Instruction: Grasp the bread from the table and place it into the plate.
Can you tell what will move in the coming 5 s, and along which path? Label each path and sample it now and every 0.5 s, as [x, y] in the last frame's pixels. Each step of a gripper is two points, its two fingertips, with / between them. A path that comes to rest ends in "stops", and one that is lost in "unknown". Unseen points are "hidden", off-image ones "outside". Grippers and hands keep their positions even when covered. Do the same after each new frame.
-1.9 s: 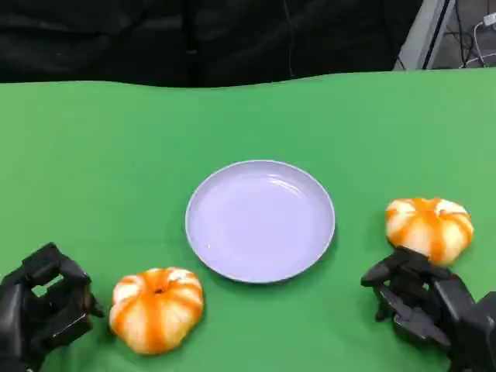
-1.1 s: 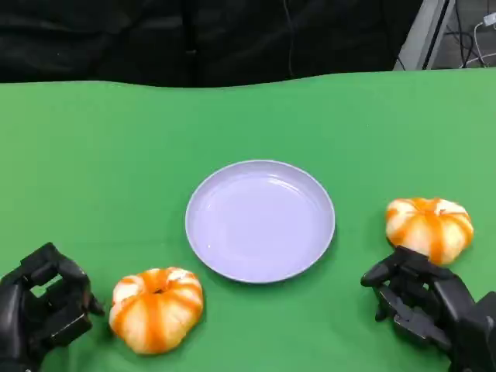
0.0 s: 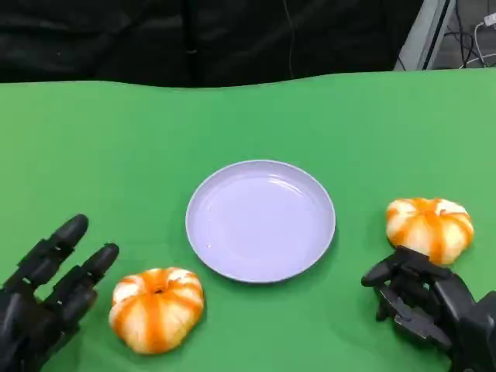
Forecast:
orange-striped bread bun: [157, 310] [157, 310] [157, 310] [157, 310] [157, 309] [158, 309] [158, 305] [157, 301] [157, 294] [159, 267] [179, 247]
left gripper: [23, 370]/[83, 219] [76, 366]/[118, 236] [129, 361]/[153, 254] [181, 356]/[188, 271] [175, 353]/[189, 275] [169, 349]/[190, 279] [168, 338]/[188, 281] [171, 328]/[184, 284] [170, 322]/[185, 278] [172, 297]/[189, 252] [192, 277]/[210, 233]

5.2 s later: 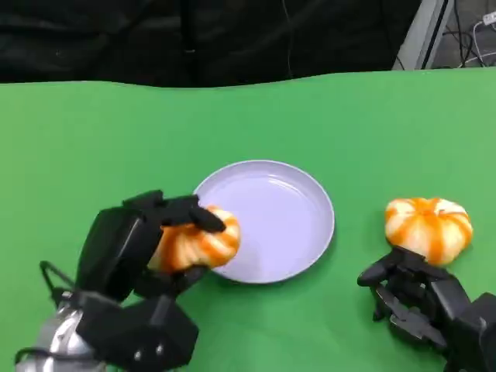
orange-striped bread bun: [192, 241] [229, 215] [241, 216] [245, 224] [242, 230] stops
left gripper: [205, 270]/[223, 228] [242, 239]/[258, 200] [250, 234]/[271, 200] [255, 234]/[281, 205] [265, 229]/[281, 181] [257, 231]/[266, 143] [175, 264]/[223, 128] [103, 300]/[179, 123] [67, 349]/[127, 168] [34, 370]/[95, 205] [24, 370]/[86, 218]

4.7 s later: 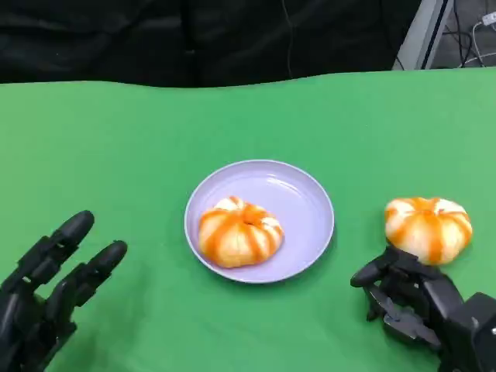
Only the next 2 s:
left gripper: [27, 370]/[90, 215] [22, 370]/[83, 221] [21, 370]/[86, 239] [24, 370]/[96, 264] [27, 370]/[105, 290]

